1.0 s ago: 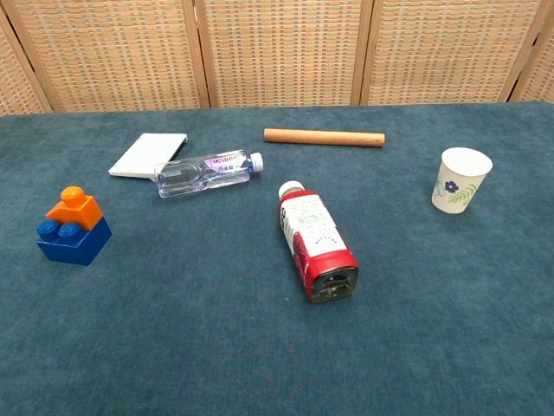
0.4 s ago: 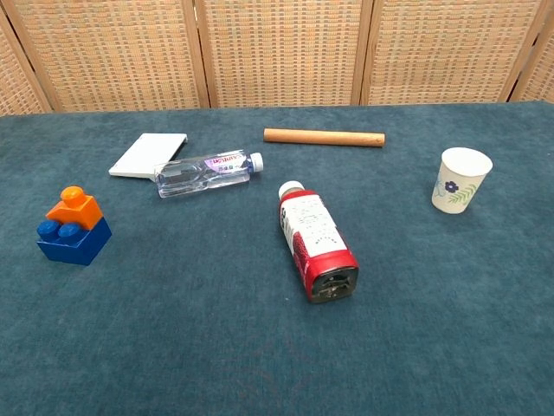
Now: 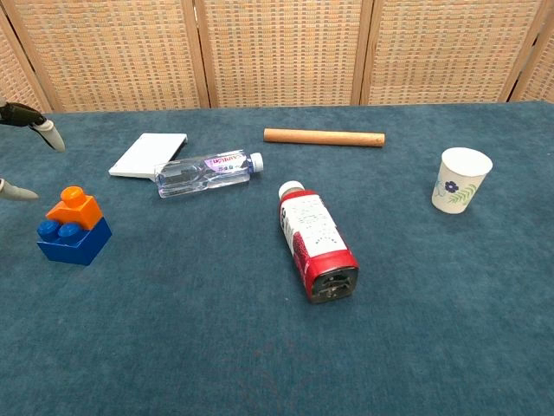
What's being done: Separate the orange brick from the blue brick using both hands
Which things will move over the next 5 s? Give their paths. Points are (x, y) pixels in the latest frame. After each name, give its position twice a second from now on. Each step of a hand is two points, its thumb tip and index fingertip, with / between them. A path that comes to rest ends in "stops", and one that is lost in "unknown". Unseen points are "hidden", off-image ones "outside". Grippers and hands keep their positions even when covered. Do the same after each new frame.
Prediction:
orange brick: (76, 209) (76, 209) (76, 209) (76, 209) (67, 191) (56, 96) (149, 27) (248, 20) (293, 30) (291, 40) (290, 49)
blue brick: (74, 239) (74, 239) (74, 239) (74, 239) (70, 225) (89, 124) (184, 34) (283, 20) (332, 27) (325, 30) (316, 22)
left robot hand: (37, 197)/(62, 150) (52, 220)/(80, 181) (70, 218)/(94, 188) (75, 220)/(93, 196) (73, 202)/(83, 180) (66, 97)/(70, 83) (146, 14)/(153, 15) (240, 0)/(250, 6) (288, 3)/(293, 16) (283, 11)/(290, 26) (279, 27)/(288, 38)
right robot hand: outside outside outside outside outside outside (521, 2)/(528, 0) (504, 57)/(490, 0) (407, 58)/(385, 0) (325, 77)/(319, 0) (315, 47)/(310, 0)

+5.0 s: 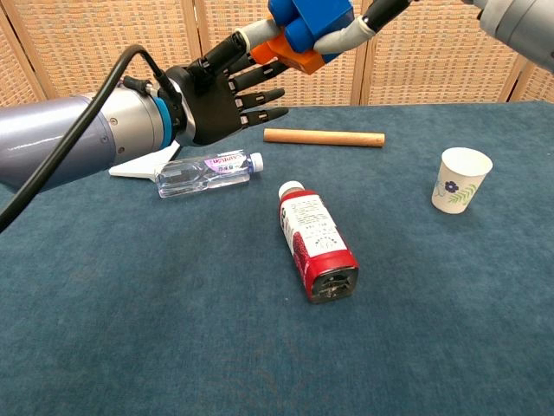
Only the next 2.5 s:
orange brick: (290, 49) (285, 37) (234, 28) (152, 51) (115, 135) (114, 161)
blue brick: (316, 22) (325, 10) (361, 4) (398, 45) (386, 140) (362, 186)
floral paper cup: (461, 179) (461, 179) (461, 179) (464, 179) (472, 178) (468, 179)
left robot hand: (279, 27)/(288, 38) (277, 25)/(286, 35) (228, 18)/(236, 25) (137, 39)/(148, 24) (80, 122)/(91, 60) outside
right robot hand: (315, 47)/(310, 0) (324, 31)/(318, 0) (362, 25)/(354, 0) (422, 55)/(401, 7) (459, 113)/(419, 24) outside

